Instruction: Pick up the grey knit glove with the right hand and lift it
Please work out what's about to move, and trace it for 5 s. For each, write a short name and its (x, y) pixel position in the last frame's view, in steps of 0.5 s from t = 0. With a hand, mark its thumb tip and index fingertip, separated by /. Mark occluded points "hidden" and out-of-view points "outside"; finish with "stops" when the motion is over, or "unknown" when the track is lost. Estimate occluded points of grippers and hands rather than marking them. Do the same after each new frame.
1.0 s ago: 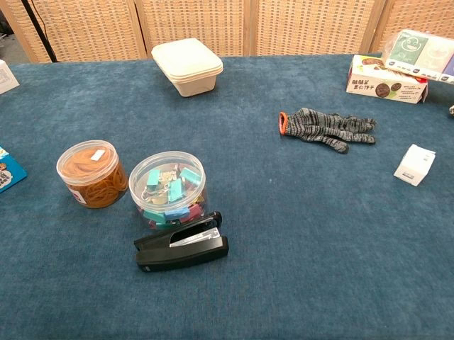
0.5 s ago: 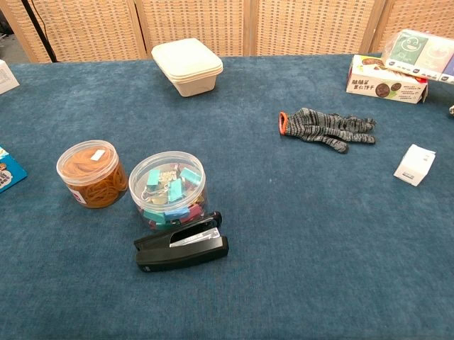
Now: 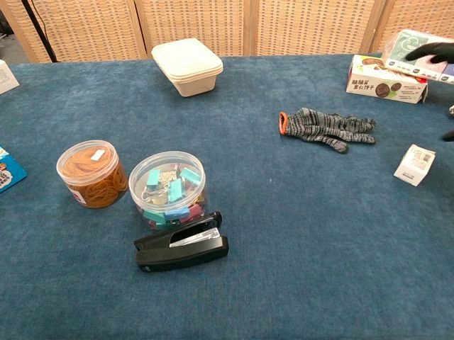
grey knit glove with orange cuff: (326, 129) (326, 129) (326, 129) (326, 129) (330, 130) (326, 129) (306, 121) (264, 115) (237, 118) (228, 120) (231, 119)
right robot hand: (443, 137)/(406, 58) (360, 133)/(338, 75) (331, 143)/(314, 88) (320, 147)/(306, 108) (315, 141)/(318, 120) (314, 123)/(317, 112) (296, 113)/(295, 100) (251, 104)/(250, 89) (224, 106)/(224, 91) (216, 107)/(215, 91) (219, 104)/(218, 89)
left robot hand: outside outside outside outside outside outside outside (1, 143)/(84, 55) (49, 162)/(136, 79) (77, 176)/(166, 93) (75, 177)/(163, 95)

